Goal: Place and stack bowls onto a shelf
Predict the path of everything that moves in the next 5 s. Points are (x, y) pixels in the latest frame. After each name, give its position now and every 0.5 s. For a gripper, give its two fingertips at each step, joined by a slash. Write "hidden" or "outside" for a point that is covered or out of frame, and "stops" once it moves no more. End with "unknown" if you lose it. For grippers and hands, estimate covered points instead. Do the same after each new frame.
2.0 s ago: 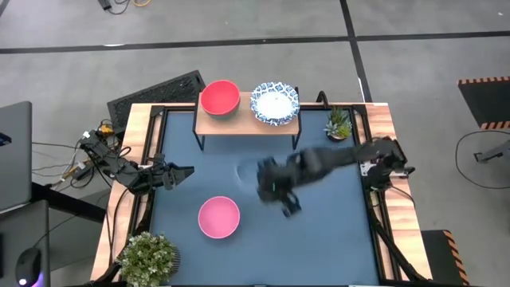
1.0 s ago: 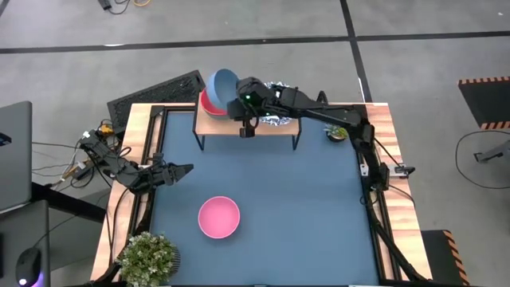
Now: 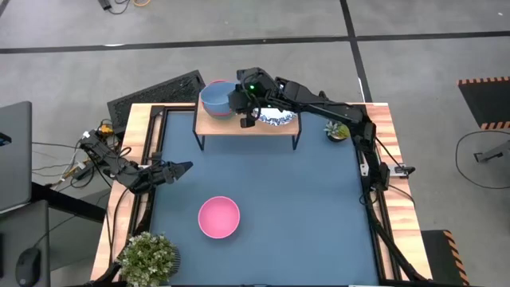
pink bowl: (218, 217) (218, 217) (218, 217) (218, 217) (218, 217) (218, 217) (218, 217) (219, 214) (215, 208) (211, 202) (219, 168)
right gripper: (229, 98)/(232, 104) (222, 95)/(221, 109) (218, 101)/(215, 116) (223, 130)/(226, 149) (227, 184)/(235, 199) (228, 207)/(236, 219) (233, 213)/(237, 218) (229, 210)/(233, 215) (225, 207)/(230, 212) (222, 204)/(226, 210) (233, 178)/(235, 183)

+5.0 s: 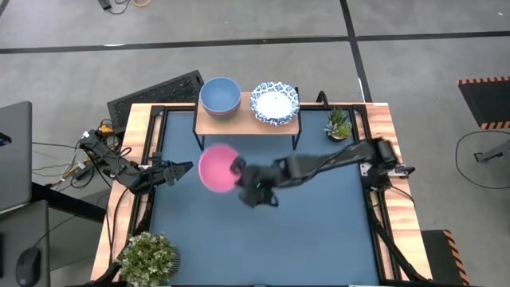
pink bowl: (219, 168) (222, 72) (223, 82) (221, 88) (219, 92) stops
left gripper: (192, 162)/(193, 165) (192, 162)/(193, 164) (192, 162)/(193, 164) (192, 161)/(193, 163) (192, 161)/(193, 163) (189, 157)/(190, 159) (189, 157)/(191, 161) (189, 172)/(187, 178) (189, 189)/(181, 198) (190, 196)/(181, 206) (192, 195)/(184, 206)
right gripper: (233, 178)/(235, 183) (229, 94)/(228, 97) (232, 96)/(230, 101) (230, 98)/(230, 105) (226, 95)/(231, 107) (291, 90)/(291, 106) (355, 115)/(356, 128) (352, 137)/(354, 148) (333, 157)/(336, 166) (324, 167)/(326, 175) (321, 169)/(323, 178)

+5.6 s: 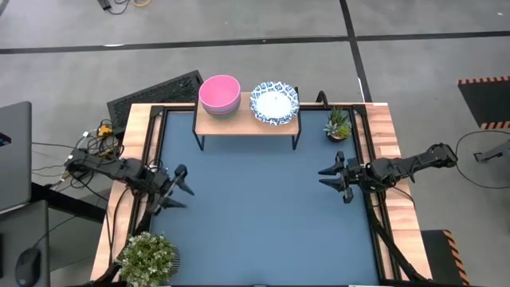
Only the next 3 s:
left gripper: (194, 195)/(187, 206) (199, 185)/(194, 196) stops

